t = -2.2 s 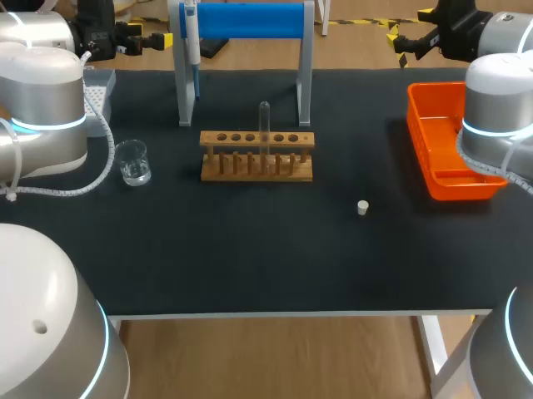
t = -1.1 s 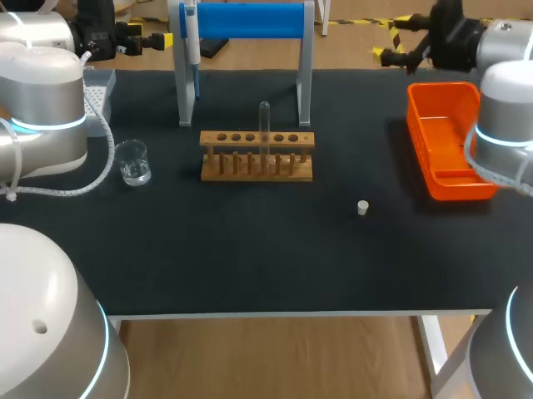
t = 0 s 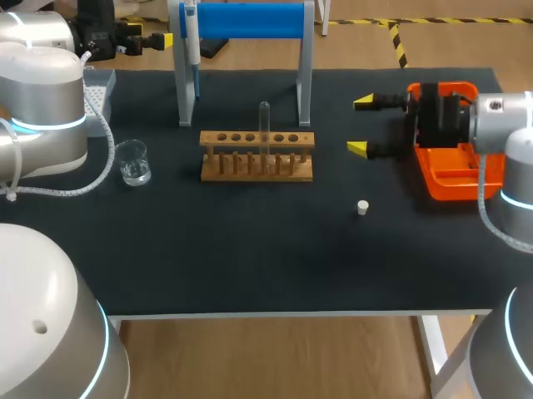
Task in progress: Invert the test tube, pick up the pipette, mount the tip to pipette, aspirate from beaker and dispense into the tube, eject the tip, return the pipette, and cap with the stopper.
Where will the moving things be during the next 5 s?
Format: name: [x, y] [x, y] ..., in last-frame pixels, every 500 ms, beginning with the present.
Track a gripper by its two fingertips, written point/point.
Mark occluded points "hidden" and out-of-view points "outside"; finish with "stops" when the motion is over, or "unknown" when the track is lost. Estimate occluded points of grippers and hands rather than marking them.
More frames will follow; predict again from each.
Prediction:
robot's left gripper: [143, 28]/[170, 37] [171, 58]/[197, 74] [181, 98]/[207, 121] stops
robot's right gripper: [345, 144]/[350, 108] [345, 144]/[351, 108] [346, 144]/[351, 108] [346, 144]/[351, 108] [330, 140]/[331, 103] [299, 127]/[296, 97] [278, 130]/[271, 102] [266, 129]/[259, 102] [260, 133]/[253, 106] [255, 128]/[251, 107] [255, 126]/[253, 109]

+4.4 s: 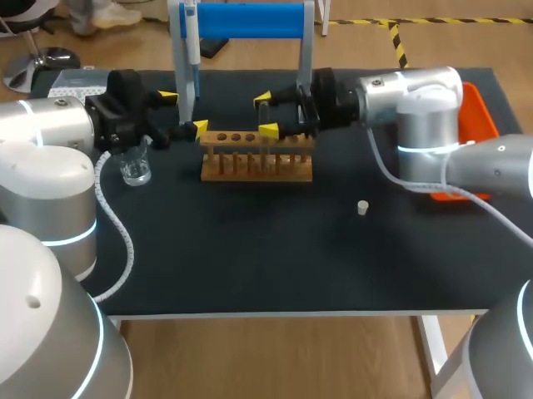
clear glass test tube: [265, 137] [265, 137] [265, 137] [265, 137] [265, 135] [264, 130] [264, 124] [265, 118] [266, 113] [274, 110] [278, 112]
robot's right gripper: [256, 130]/[251, 105] [255, 125]/[252, 109] [256, 126]/[253, 111] [254, 121]/[253, 114] [254, 119]/[253, 113] [255, 114]/[254, 107] [254, 107]/[253, 100] [255, 102]/[254, 95] [256, 94]/[255, 88] [264, 89]/[263, 82] [265, 89]/[265, 83]

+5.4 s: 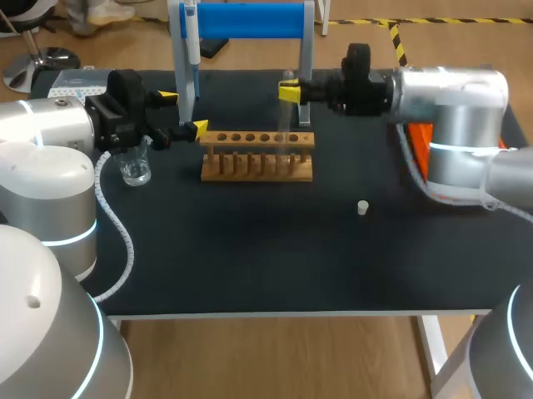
clear glass test tube: [285, 118] [285, 140] [286, 131] [288, 126] [287, 122] stops
robot's left gripper: [179, 99]/[205, 122] [179, 99]/[205, 122] [179, 99]/[205, 122] [179, 99]/[205, 122] [179, 99]/[205, 122] [179, 99]/[205, 122] [179, 99]/[205, 122] [179, 99]/[205, 122] [204, 95]/[224, 128] [206, 102]/[215, 144] [212, 95]/[221, 144]
robot's right gripper: [276, 91]/[276, 87] [273, 103]/[272, 104] [269, 94]/[269, 100] [269, 90]/[269, 97] [269, 88]/[269, 95] stops

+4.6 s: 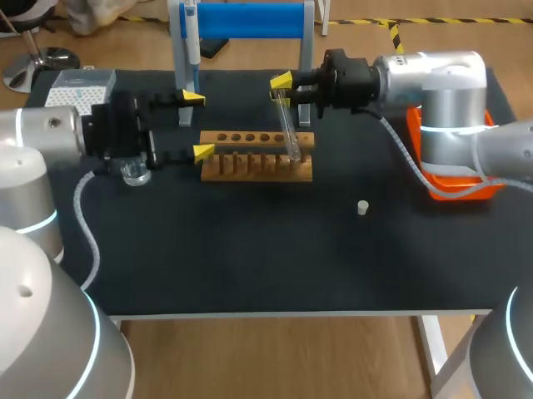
robot's left gripper: [205, 102]/[214, 144] [212, 96]/[221, 145] [211, 99]/[223, 148] [218, 109]/[224, 151] [219, 112]/[226, 153] [244, 132]/[243, 165] [267, 133]/[263, 166] [297, 133]/[290, 166] [310, 128]/[302, 160] [306, 121]/[299, 154] [304, 115]/[298, 147]

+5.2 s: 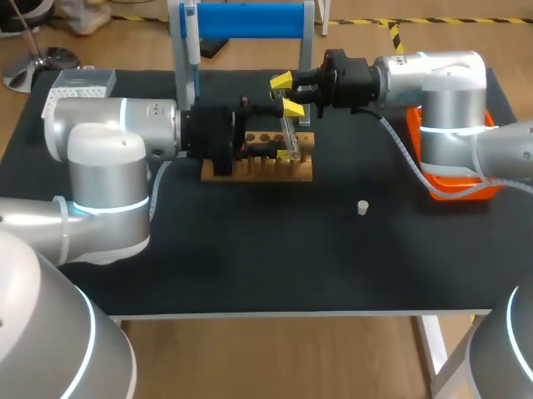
robot's left gripper: [304, 116]/[298, 147] [305, 125]/[302, 141] [303, 130]/[302, 138] stops
robot's right gripper: [268, 86]/[267, 94] [268, 86]/[267, 94] [268, 85]/[267, 93] [269, 75]/[267, 103] [294, 74]/[294, 105] [322, 99]/[327, 115] [319, 122]/[331, 122] [319, 123]/[331, 124] [319, 135]/[331, 125] [319, 156]/[335, 138] [311, 170]/[329, 148]

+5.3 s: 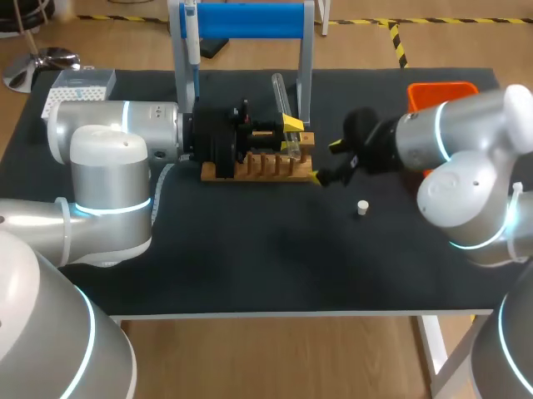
clear glass test tube: [286, 117] [286, 117] [286, 117] [286, 117] [286, 117] [286, 117] [287, 116] [288, 111] [286, 106] stops
robot's left gripper: [303, 130]/[302, 138] [303, 130]/[302, 138] [303, 130]/[302, 138] [303, 130]/[302, 138] [303, 130]/[302, 138] [303, 130]/[302, 138] [303, 130]/[302, 138] [305, 125]/[304, 134] [299, 102]/[297, 113] [296, 99]/[295, 110] [294, 96]/[293, 107]
robot's right gripper: [308, 176]/[327, 152] [309, 182]/[325, 155] [314, 181]/[329, 154] [311, 182]/[327, 154] [306, 186]/[322, 158] stops

